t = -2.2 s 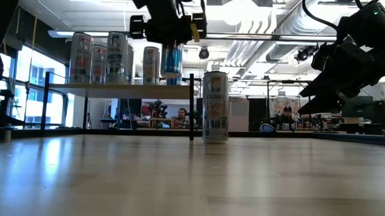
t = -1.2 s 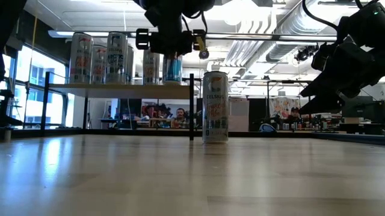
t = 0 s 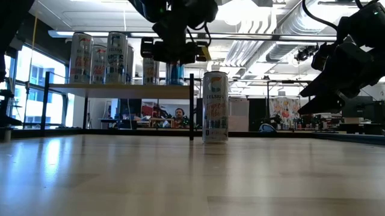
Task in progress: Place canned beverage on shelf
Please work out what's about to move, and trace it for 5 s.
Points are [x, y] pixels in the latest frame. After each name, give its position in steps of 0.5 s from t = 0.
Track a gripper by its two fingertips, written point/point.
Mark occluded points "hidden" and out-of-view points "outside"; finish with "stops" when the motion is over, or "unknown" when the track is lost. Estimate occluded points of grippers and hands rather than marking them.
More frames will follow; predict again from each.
robot's left gripper: [166, 49]/[181, 49] [164, 47]/[183, 48] [160, 30]/[182, 31] [136, 13]/[161, 8] [114, 7]/outside [169, 44]/[189, 31] [141, 34]/[146, 20] [114, 35]/[114, 22] [104, 44]/[105, 36] [100, 45]/[99, 34] [100, 44]/[99, 34]

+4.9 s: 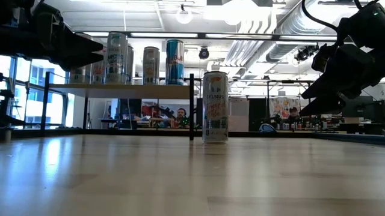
white Celsius Tropical Vibe can: [215, 107] [215, 107] [215, 107] [215, 107] [215, 107] [215, 107] [215, 107] [221, 107] stops
robot's right gripper: [304, 98]/[299, 113] [304, 98]/[299, 113] [303, 98]/[299, 113] [294, 86]/[295, 108] [267, 37]/[271, 63] [235, 49]/[250, 65] [219, 59]/[235, 68] [212, 72]/[228, 78] [215, 70]/[232, 78] [217, 75]/[233, 80] [218, 89]/[232, 91]

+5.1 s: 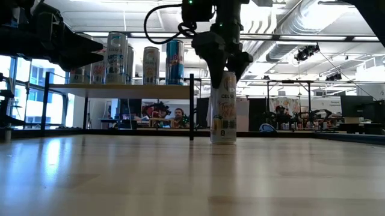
white Celsius Tropical Vibe can: [223, 107] [211, 79] [199, 51] [183, 28] [160, 33] [163, 81] [167, 102] [156, 105] [157, 105] [165, 105] [165, 106]
robot's right gripper: [218, 89]/[231, 91] [219, 83]/[232, 88] [201, 35]/[215, 48] outside/[207, 20] outside/[177, 21] [162, 61]/[173, 70] [173, 80]/[183, 84] [159, 84]/[170, 90] [159, 82]/[171, 90] [165, 84]/[178, 89] [162, 81]/[178, 89]

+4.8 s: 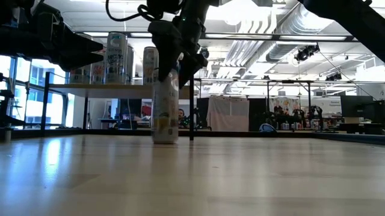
robot's left gripper: [100, 44]/[99, 34] [100, 45]/[100, 34] [100, 44]/[100, 34] [100, 44]/[100, 34] [100, 45]/[100, 34] [100, 45]/[100, 34] [100, 45]/[100, 34] [100, 44]/[100, 34] [99, 49]/[100, 27] [125, 21]/outside outside
robot's right gripper: [165, 83]/[179, 89] [178, 76]/[196, 86] [206, 53]/[222, 61] [243, 62]/[255, 77] [276, 60]/[277, 77] [287, 66]/[284, 79] [293, 86]/[289, 96] stops

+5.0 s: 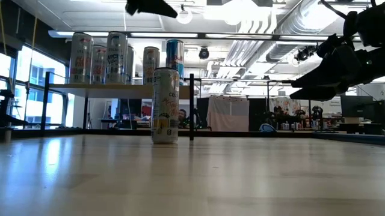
white Celsius Tropical Vibe can: [165, 106] [165, 106] [165, 106] [165, 106] [165, 106] [167, 106] [168, 105] [168, 105] [169, 104] [156, 100] [149, 98]
robot's left gripper: outside [166, 27]/[183, 16] [155, 60]/[174, 53] [155, 63]/[176, 53] [160, 65]/[183, 54] [160, 70]/[181, 61] [164, 69]/[177, 64] [169, 66]/[174, 60] [171, 65]/[169, 59] [153, 57]/[148, 49] [156, 58]/[151, 50]

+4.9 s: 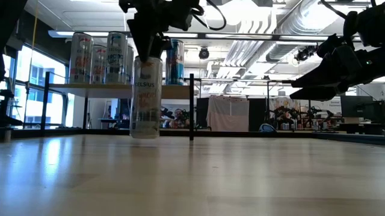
white Celsius Tropical Vibe can: [146, 97] [154, 98] [155, 100] [156, 104] [155, 104] [155, 104] [155, 104] [156, 104] stops
robot's left gripper: [154, 58]/[148, 50] [161, 57]/[155, 50] [162, 63]/[155, 55] [161, 66]/[157, 59] [158, 56]/[160, 42] [153, 25]/[173, 20] [143, 22]/[173, 11] [149, 48]/[177, 36] [149, 52]/[177, 43] [147, 53]/[176, 42] [144, 74]/[172, 65]

